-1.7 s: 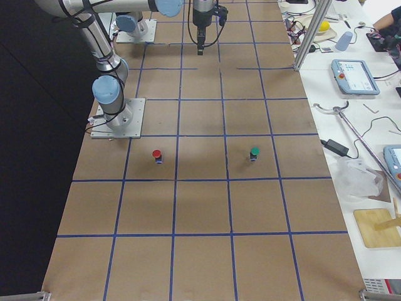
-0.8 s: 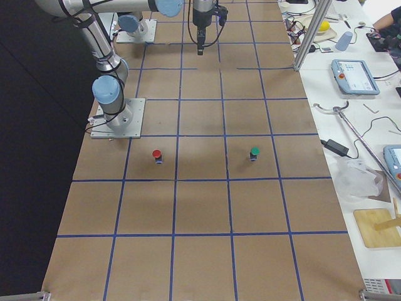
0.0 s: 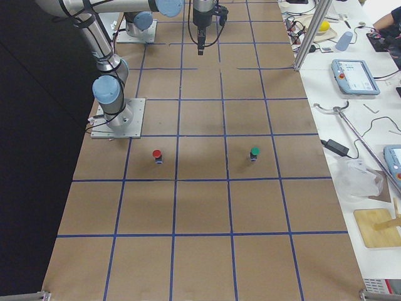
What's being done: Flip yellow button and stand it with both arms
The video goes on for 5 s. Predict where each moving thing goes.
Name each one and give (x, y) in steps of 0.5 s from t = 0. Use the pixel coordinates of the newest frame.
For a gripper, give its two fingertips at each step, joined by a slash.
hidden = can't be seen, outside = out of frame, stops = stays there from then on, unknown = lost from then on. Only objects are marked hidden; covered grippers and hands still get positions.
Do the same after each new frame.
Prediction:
yellow push button: hidden hidden hidden hidden hidden (214, 31) (215, 26) (215, 20) (213, 14) hidden hidden
robot's left gripper: (202, 0)/(201, 7) (203, 5)/(200, 11) (202, 7)/(200, 12) (203, 9)/(202, 11) (208, 15)/(207, 16) (212, 25)/(212, 22) (213, 22)/(214, 16) (214, 16)/(215, 9) (212, 13)/(213, 6) (208, 9)/(210, 3) (209, 6)/outside
robot's right gripper: (201, 42)/(200, 55) (201, 42)/(200, 54) (201, 42)/(201, 54) (201, 43)/(200, 55) (201, 43)/(200, 55) (202, 43)/(200, 55) (208, 34)/(199, 47) (213, 17)/(200, 31) (220, 5)/(205, 19) (225, 9)/(208, 20) (222, 8)/(206, 18)

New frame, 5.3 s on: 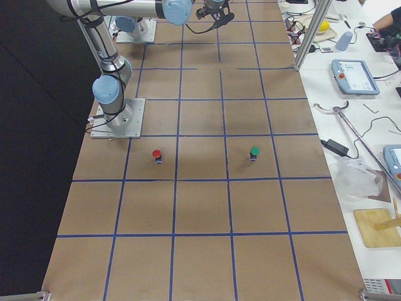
yellow push button: hidden hidden hidden hidden hidden hidden (203, 73) (206, 105) (208, 132) (210, 144) (210, 150)
robot's left gripper: (208, 6)/outside (208, 5)/outside (207, 5)/outside (207, 8)/outside (209, 10)/outside (223, 8)/outside (225, 10)/outside (217, 16)/(220, 13) (210, 2)/(212, 6) outside outside
robot's right gripper: (220, 5)/(203, 15) (216, 3)/(199, 12) (211, 5)/(201, 11) (210, 5)/(203, 9) (213, 12)/(206, 17) (209, 38)/(204, 45) (209, 71)/(208, 78) (212, 105)/(214, 111) (211, 128)/(215, 134) (214, 141)/(217, 147) (212, 144)/(216, 149)

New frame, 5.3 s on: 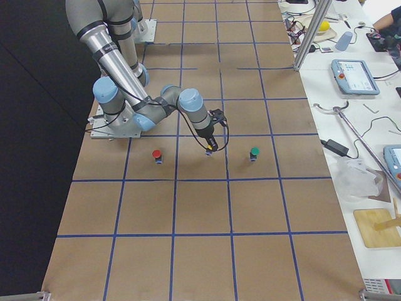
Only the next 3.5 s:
robot's right gripper: (211, 145)/(214, 150) (208, 147)/(212, 152) (207, 148)/(210, 153) (204, 146)/(211, 156) (202, 141)/(208, 156) (205, 117)/(207, 133) (201, 67)/(199, 81) (190, 47)/(188, 59)

